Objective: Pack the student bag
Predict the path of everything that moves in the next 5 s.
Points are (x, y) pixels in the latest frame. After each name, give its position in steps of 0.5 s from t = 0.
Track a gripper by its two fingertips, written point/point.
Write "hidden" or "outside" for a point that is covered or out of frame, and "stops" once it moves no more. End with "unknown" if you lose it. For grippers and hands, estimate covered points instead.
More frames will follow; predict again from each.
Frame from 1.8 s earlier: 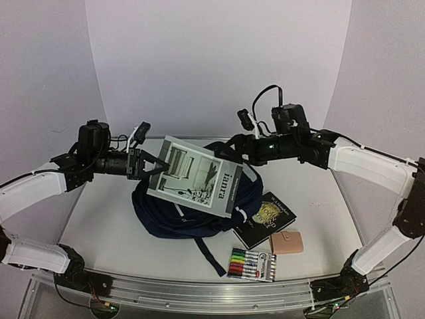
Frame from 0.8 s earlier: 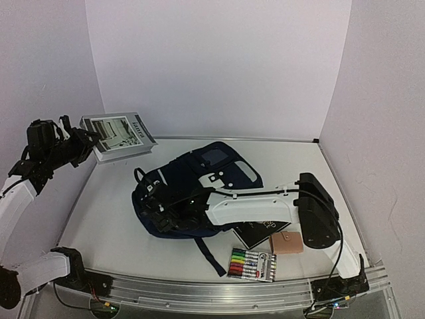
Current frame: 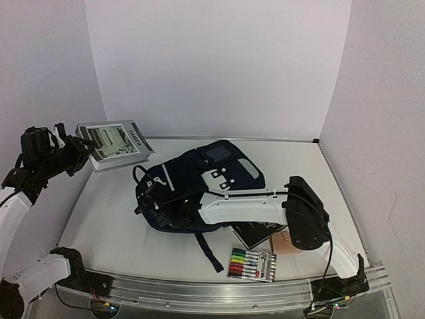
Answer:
navy blue backpack: (200, 187) (202, 186) (206, 183) (211, 181) (215, 178) stops
gray ianra book: (115, 145) (106, 144) (127, 152) (148, 159) (169, 166) (192, 164) (211, 164) (208, 169) (210, 171) hidden hidden
red tablet case: hidden (195, 192) (200, 191) (204, 189) (208, 188) stops
left gripper: (97, 144)/(95, 147) (89, 144)/(87, 147) (108, 150)/(106, 153) (127, 156)/(125, 159) (146, 162)/(144, 166) (169, 158)/(168, 161) (188, 158)/(186, 161) (184, 159)/(183, 164) (188, 168)/(187, 172) (196, 171)/(194, 175) (183, 173)/(182, 177)
right gripper: (135, 211)/(146, 218) (161, 166)/(164, 169) (168, 161)/(171, 164) (175, 156)/(177, 159) (182, 151)/(184, 154) (182, 149)/(185, 152) (182, 149)/(185, 152) (182, 149)/(185, 152) (182, 149)/(185, 152) (182, 149)/(185, 152) (187, 148)/(191, 158)

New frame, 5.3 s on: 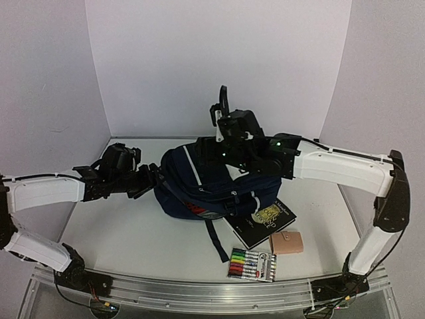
navy blue backpack: (218, 178) (218, 178) (218, 178) (217, 176) (214, 174) (212, 172) (212, 172) (212, 172) (209, 171) stops
red tablet case: (211, 189) (211, 189) (212, 189) (210, 187) (208, 185) (205, 184) (205, 183) (204, 183) (201, 182) stops
left gripper: (164, 175)/(163, 179) (170, 177)/(169, 181) (175, 179)/(175, 182) (178, 171)/(178, 174) (181, 159)/(180, 162) (183, 148)/(182, 151) (183, 148)/(182, 150) (181, 148)/(180, 151) (179, 146)/(179, 149) stops
right gripper: (193, 148)/(199, 163) (201, 174)/(206, 189) (208, 201)/(214, 215) (212, 203)/(216, 217) (214, 199)/(218, 213) (216, 195)/(219, 209) (214, 193)/(218, 207) (219, 204)/(224, 213) (214, 206)/(219, 214) (207, 207)/(212, 214) (205, 205)/(210, 213)

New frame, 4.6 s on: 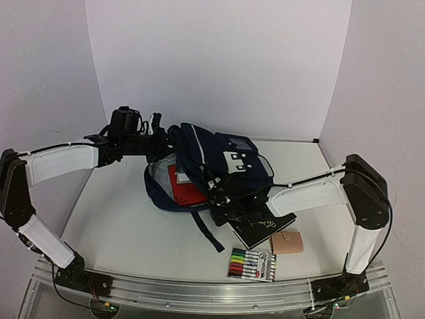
navy blue backpack: (207, 169) (207, 169) (207, 169) (204, 170) (197, 170) (195, 169) stops
red tablet case: (199, 181) (199, 181) (199, 181) (196, 182) (188, 181) (186, 180) (185, 179) (184, 178) hidden hidden hidden
left gripper: (178, 144)/(177, 147) (178, 144)/(177, 147) (177, 144)/(177, 147) (167, 149)/(167, 152) (154, 153)/(154, 156) (151, 154)/(151, 157) (157, 163)/(156, 167) (164, 174)/(163, 180) (179, 183)/(178, 188) (194, 191)/(193, 195) (193, 189)/(192, 193)
right gripper: (207, 207)/(212, 214) (204, 204)/(209, 212) (209, 202)/(213, 211) (198, 206)/(203, 216) (199, 202)/(204, 211) (201, 204)/(208, 214) (206, 201)/(212, 209) (212, 195)/(216, 202) (213, 193)/(216, 199) stops

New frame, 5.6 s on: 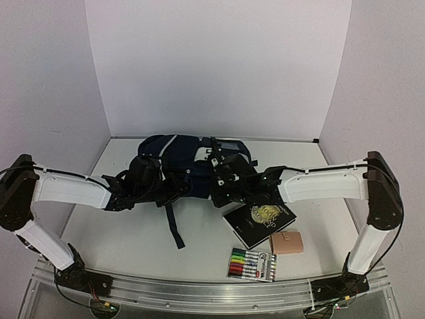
navy blue backpack: (193, 167) (197, 166) (203, 165) (203, 166) (204, 167) (204, 167) (205, 167) (208, 167) stops
left gripper: (190, 185)/(189, 188) (192, 186)/(192, 189) (195, 185)/(194, 188) (184, 180)/(183, 183) (166, 171)/(165, 176) (184, 180)/(183, 185) (198, 188)/(197, 192) (201, 186)/(200, 190) (203, 185)/(203, 188) (198, 184)/(198, 188) (188, 182)/(188, 186)

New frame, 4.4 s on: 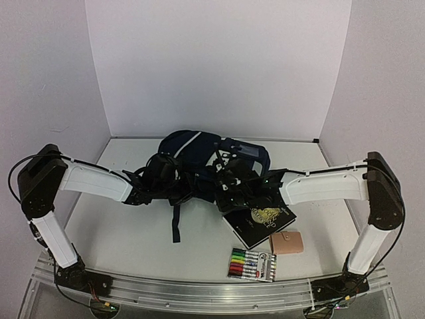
navy blue backpack: (212, 166) (209, 167) (208, 167) (208, 168) (209, 170) (210, 170) (213, 170) (222, 168) (227, 168) (228, 168) (210, 177)
red tablet case: hidden hidden hidden hidden hidden hidden hidden (215, 177) (222, 177) hidden (199, 191)
left gripper: (201, 185)/(200, 189) (189, 183)/(189, 186) (184, 181)/(183, 184) (180, 183)/(179, 186) (176, 185)/(175, 189) (188, 190)/(187, 194) (186, 179)/(183, 185) (155, 155)/(143, 169) (150, 164)/(138, 182) (146, 169)/(134, 188) (135, 169)/(124, 190)
right gripper: (215, 195)/(218, 200) (209, 196)/(212, 201) (205, 194)/(208, 199) (210, 196)/(213, 201) (215, 199)/(218, 203) (216, 198)/(219, 203) (226, 194)/(229, 199) (243, 179)/(246, 185) (186, 171)/(192, 183) (162, 174)/(172, 183) (154, 183)/(162, 188)

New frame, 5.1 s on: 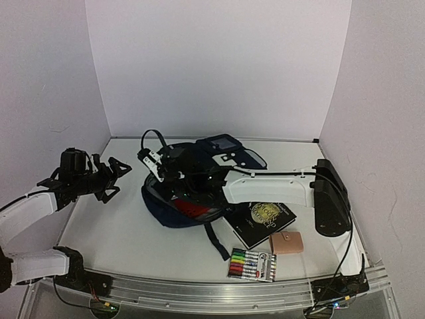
navy blue backpack: (203, 181) (173, 209) (164, 217) (167, 213) (172, 206) (178, 199) (179, 197) (180, 197) (181, 198) (183, 195) (184, 195)
gray ianra book: hidden hidden hidden hidden hidden hidden hidden hidden (190, 203) (199, 198) (199, 198)
red tablet case: (199, 191) hidden hidden hidden hidden (182, 213) (182, 213) (183, 214) (183, 215) (188, 209) (188, 209)
black book with gold moon: (260, 220) (260, 220) (260, 220) (262, 219) (268, 218) (275, 216) stops
left gripper: (131, 169)/(120, 189) (127, 172)/(113, 192) (132, 180)/(118, 199) (141, 193)/(129, 208) (146, 205)/(138, 215) (151, 217)/(148, 222) (151, 221)/(150, 224) (151, 222)/(150, 225) (151, 223)/(150, 226) (154, 219)/(153, 222) (153, 213)/(152, 216)
right gripper: (154, 185)/(161, 191) (165, 189)/(175, 206) (184, 196)/(191, 211) (197, 204)/(202, 214) (194, 212)/(202, 223) (192, 219)/(202, 231) (190, 227)/(199, 235) (194, 221)/(200, 227) (198, 215)/(201, 219) (197, 192)/(200, 196) (197, 191)/(200, 195)

